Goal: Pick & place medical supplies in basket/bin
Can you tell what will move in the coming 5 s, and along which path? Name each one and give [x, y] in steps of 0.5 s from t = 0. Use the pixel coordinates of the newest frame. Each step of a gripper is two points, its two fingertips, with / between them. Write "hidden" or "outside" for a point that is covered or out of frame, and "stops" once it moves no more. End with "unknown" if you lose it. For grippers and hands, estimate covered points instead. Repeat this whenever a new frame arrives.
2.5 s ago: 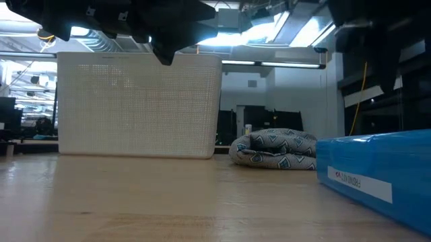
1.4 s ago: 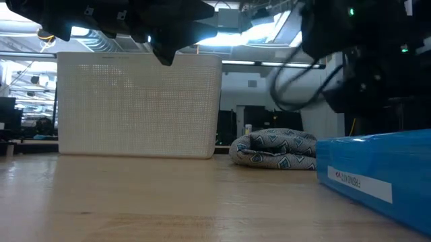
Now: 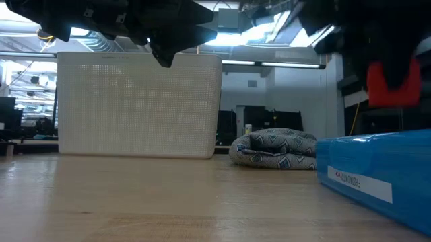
robot's left gripper: [214, 35]/[211, 19] [214, 34]/[211, 19] [214, 34]/[211, 18] [214, 35]/[211, 19] [214, 35]/[211, 19] [214, 36]/[210, 20] [213, 37]/[209, 21] [213, 39]/[210, 23] [207, 39]/[202, 21] [209, 41]/[205, 25] [209, 41]/[205, 25]
robot's right gripper: [383, 92]/[364, 94] outside outside outside outside outside [393, 74]/[377, 68] outside outside outside outside

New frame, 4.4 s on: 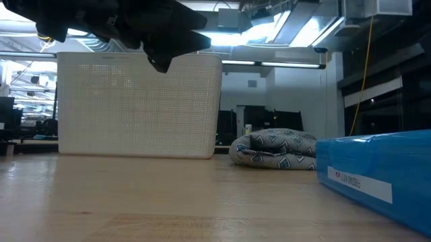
robot's left gripper: [209, 41]/[205, 25] [209, 41]/[205, 25] [210, 41]/[205, 26] [210, 43]/[206, 27] [211, 43]/[206, 28] [211, 43]/[206, 28] [210, 42]/[206, 27] [210, 42]/[206, 27] [211, 42]/[206, 27] [211, 42]/[206, 27] [212, 32]/[209, 18]
robot's right gripper: outside outside outside outside outside [428, 80]/[425, 80] outside outside outside outside outside

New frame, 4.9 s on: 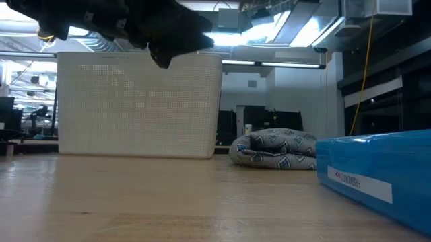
folded grey patterned cloth: [277, 149] [277, 149] [277, 149] [277, 149] [277, 149] [277, 149] [277, 149] [277, 149] [271, 149] [259, 148] [247, 146]
robot's left gripper: [212, 41]/[210, 28] [194, 0]/outside outside outside outside stops
robot's right gripper: outside [329, 24]/[329, 33] [323, 82]/[333, 83] [315, 135]/[329, 139] [313, 141]/[327, 149] [310, 129]/[321, 137] [306, 124]/[318, 135] [306, 128]/[327, 142] [301, 134]/[323, 148] [274, 141]/[296, 158] [264, 137]/[287, 157]

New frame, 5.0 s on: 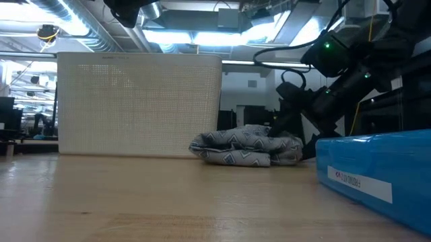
folded grey patterned cloth: [247, 146] [245, 144] [242, 142] [239, 143] [238, 143] [244, 128] [264, 93] [270, 51] [250, 20] [202, 3] [156, 16]
robot's right gripper: [264, 137]/[287, 157] [261, 132]/[284, 153] [254, 130]/[277, 153] [237, 139]/[254, 154] [245, 149]/[246, 150] [242, 123]/[244, 124] [263, 82]/[264, 84] [272, 42]/[273, 44] [252, 0]/[252, 3] outside outside

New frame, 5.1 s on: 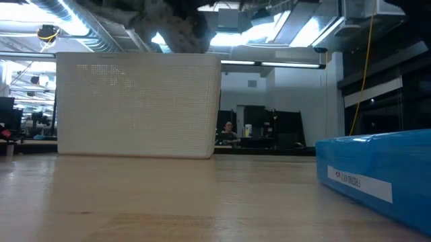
folded grey patterned cloth: [147, 19] [150, 34] [154, 50] [154, 63] [147, 69] [135, 64] [125, 54] hidden hidden hidden hidden
robot's right gripper: [153, 1]/[154, 3] [155, 25]/[157, 27] [162, 37]/[163, 38] [159, 36]/[160, 37] [155, 50]/[156, 52] [144, 43]/[150, 49] [133, 23]/[152, 48] [133, 25]/[152, 49] outside/[116, 4] outside outside

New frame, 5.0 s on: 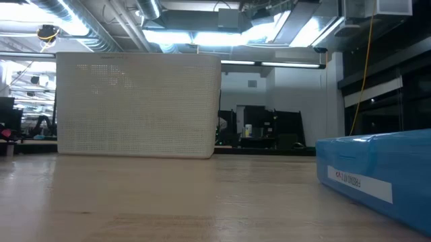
robot's left gripper: outside outside outside outside outside outside [94, 15]/[94, 15] [62, 3]/[61, 3] [63, 27]/[62, 27] [68, 51]/[67, 51] [80, 68]/[79, 67]
robot's right gripper: outside outside outside outside outside outside outside outside [416, 3]/[413, 4] [413, 26]/[411, 27] [407, 12]/[405, 13]

